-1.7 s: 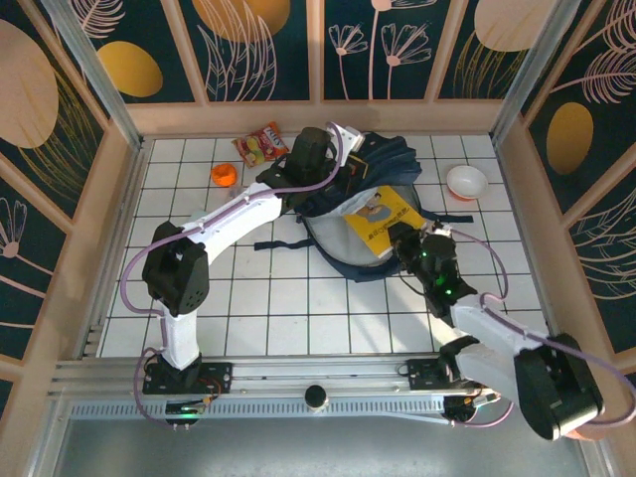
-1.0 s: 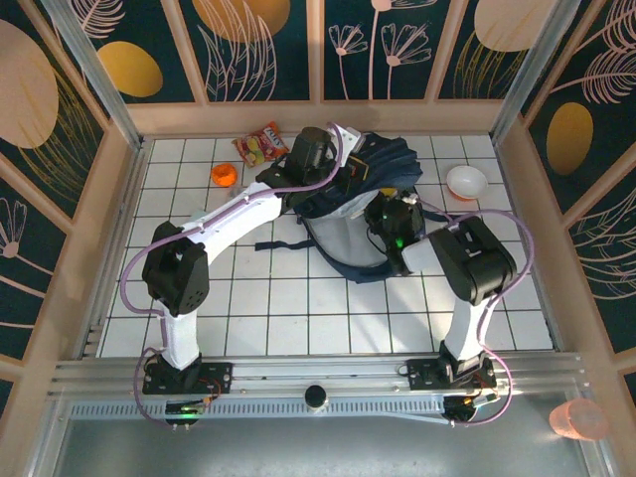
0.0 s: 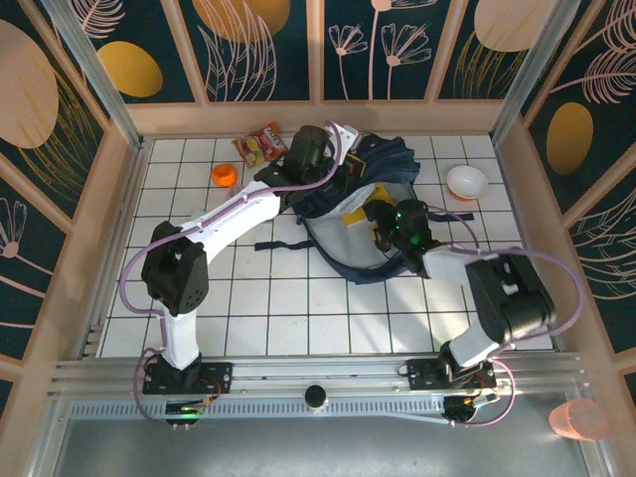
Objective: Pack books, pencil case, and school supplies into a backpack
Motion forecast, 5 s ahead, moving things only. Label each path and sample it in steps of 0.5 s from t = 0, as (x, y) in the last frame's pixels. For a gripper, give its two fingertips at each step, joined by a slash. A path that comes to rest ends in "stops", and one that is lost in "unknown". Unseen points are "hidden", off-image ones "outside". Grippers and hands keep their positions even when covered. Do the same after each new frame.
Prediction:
navy blue backpack: (355, 208) (350, 207) (346, 207) (346, 207) (346, 207) (350, 197) (355, 192) (357, 195) stops
robot's left gripper: (362, 163)/(363, 163) (359, 185)/(359, 185) (356, 239)/(358, 246) (313, 183)/(331, 196) (266, 220)/(285, 217) (264, 218)/(283, 216) (283, 223)/(296, 229) (292, 218)/(304, 227) (303, 218)/(307, 222) (305, 218)/(309, 223) (308, 214)/(309, 214)
robot's right gripper: (364, 208)/(371, 225) (391, 219)/(402, 235) (402, 223)/(419, 235) (367, 226)/(388, 217) (330, 273)/(345, 250) (342, 250)/(343, 249) (363, 212)/(364, 210) (367, 215)/(368, 213) (369, 216)/(369, 215) stops

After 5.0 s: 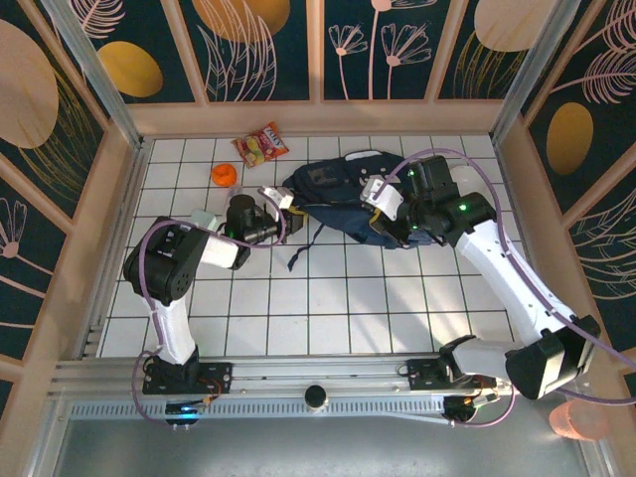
robot's left gripper: (308, 213)/(309, 214) (311, 225)/(311, 225) (319, 235)/(319, 235) (317, 243)/(317, 243) (310, 253)/(310, 254) (316, 260)/(316, 260) (342, 268)/(345, 272) (328, 248)/(336, 274) (319, 234)/(321, 260) (331, 250)/(331, 251) (335, 254)/(335, 254)
robot's right gripper: (372, 219)/(372, 217) (369, 226)/(370, 224) (356, 227)/(357, 226) (356, 223)/(371, 218) (363, 256)/(374, 269) (363, 260)/(366, 264) (364, 258)/(367, 261) (386, 238)/(396, 244) (381, 243)/(393, 247) (355, 258)/(366, 261) (341, 260)/(352, 264)

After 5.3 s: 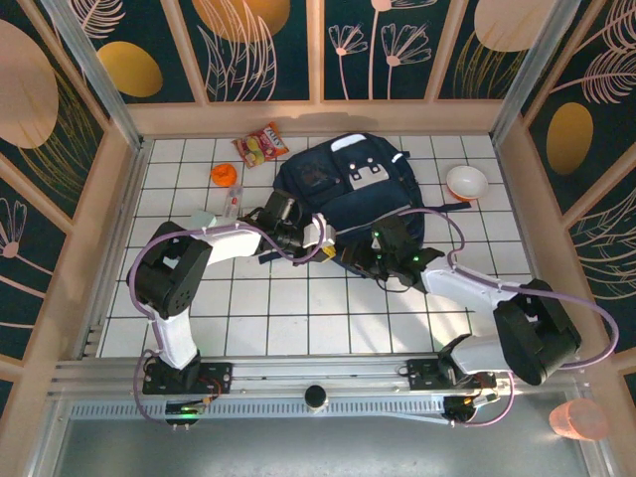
robot's left gripper: (336, 255)/(336, 255) (337, 254)/(337, 254) (328, 255)/(328, 255) (340, 254)/(339, 274) (340, 258)/(340, 259) (316, 240)/(317, 258) (346, 253)/(346, 263) (346, 258)/(346, 259) (347, 261)/(347, 261) (330, 251)/(330, 252) (332, 253)/(332, 273)
robot's right gripper: (344, 257)/(354, 262) (352, 255)/(353, 255) (375, 258)/(375, 258) (355, 266)/(355, 266) (368, 263)/(368, 263) (353, 267)/(353, 267) (353, 268)/(353, 268) (351, 266)/(354, 266) (354, 266)/(354, 266) (366, 260)/(366, 260) (355, 269)/(355, 269)

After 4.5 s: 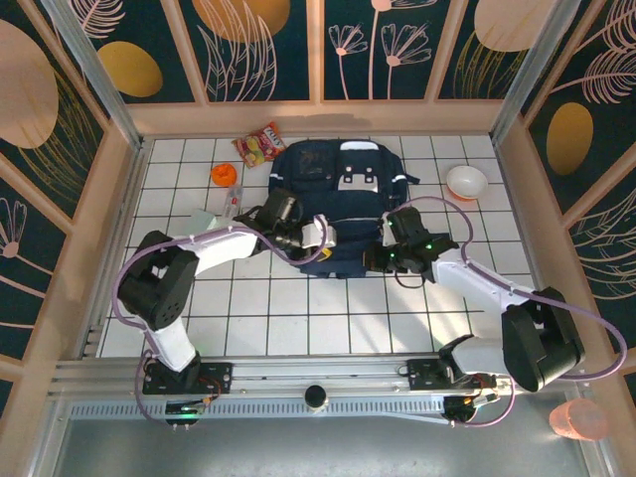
navy blue backpack: (339, 208) (339, 208) (339, 209) (341, 209) (343, 209) (346, 207) (345, 210) (343, 215) (341, 217) (338, 220) (340, 225)
robot's left gripper: (330, 251)/(330, 252) (332, 253)/(331, 273) (346, 254)/(346, 254) (338, 250)/(338, 250) (335, 251)/(335, 251) (334, 238)/(334, 238) (335, 221)/(337, 226) (315, 182)/(332, 207) (277, 217)/(297, 217) (290, 238)/(310, 238) (291, 225)/(310, 239)
robot's right gripper: (366, 260)/(366, 260) (355, 269)/(355, 269) (371, 260)/(371, 260) (402, 236)/(402, 236) (406, 229)/(406, 229) (423, 220)/(433, 223) (418, 232)/(427, 237) (414, 220)/(424, 225) (379, 249)/(388, 256) (375, 244)/(383, 251) (374, 250)/(385, 257)

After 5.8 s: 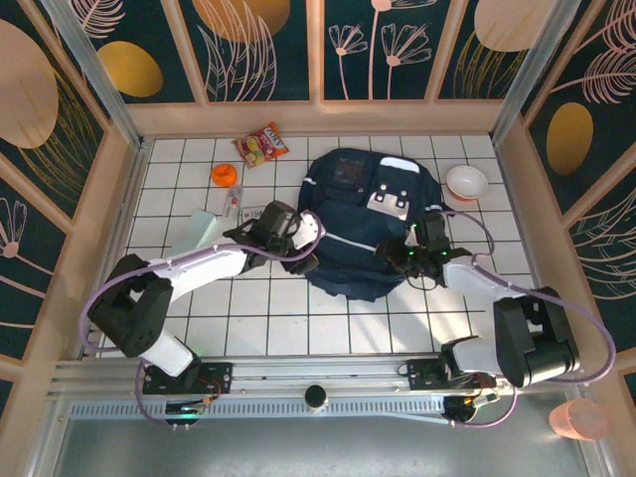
navy blue backpack: (368, 223) (358, 221) (356, 221) (356, 221) (356, 221) (356, 220) (352, 219) (341, 222) stops
robot's left gripper: (301, 236)/(315, 259) (308, 229)/(318, 255) (338, 229)/(333, 255) (338, 235)/(330, 261) (332, 242)/(327, 267) (329, 248)/(329, 250) (329, 230)/(329, 230) (318, 221)/(318, 221) stops
robot's right gripper: (376, 253)/(386, 259) (351, 246)/(362, 249) (381, 225)/(392, 229) (381, 233)/(392, 237) (385, 242)/(395, 248) (379, 247)/(389, 254) (394, 220)/(406, 225) (404, 230)/(418, 221) (399, 232)/(405, 220) (393, 239)/(397, 228) (391, 238)/(396, 228)

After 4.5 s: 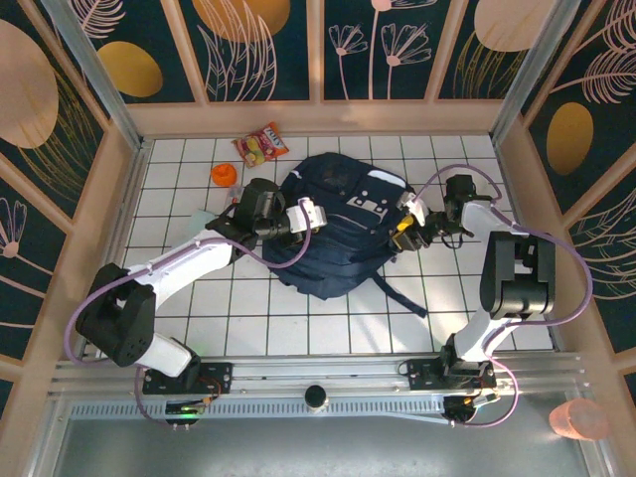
navy blue backpack: (338, 226) (339, 226) (341, 225) (340, 225) (339, 225) (342, 216) (344, 211) (345, 213) (349, 217) stops
robot's left gripper: (320, 222)/(320, 222) (321, 221)/(321, 221) (322, 220)/(322, 220) (322, 220)/(322, 220) (322, 220)/(322, 220) (323, 210)/(323, 210) (326, 204)/(326, 204) (324, 211)/(324, 211) (330, 215)/(330, 215) (333, 219)/(333, 219) (332, 222)/(332, 222)
robot's right gripper: (393, 239)/(397, 228) (391, 238)/(396, 228) (404, 216)/(414, 212) (387, 239)/(398, 237) (392, 236)/(393, 236) (386, 232)/(386, 232) (349, 241)/(349, 241) (339, 244)/(343, 244) (374, 231)/(382, 239) (372, 216)/(378, 230) (363, 211)/(364, 221)

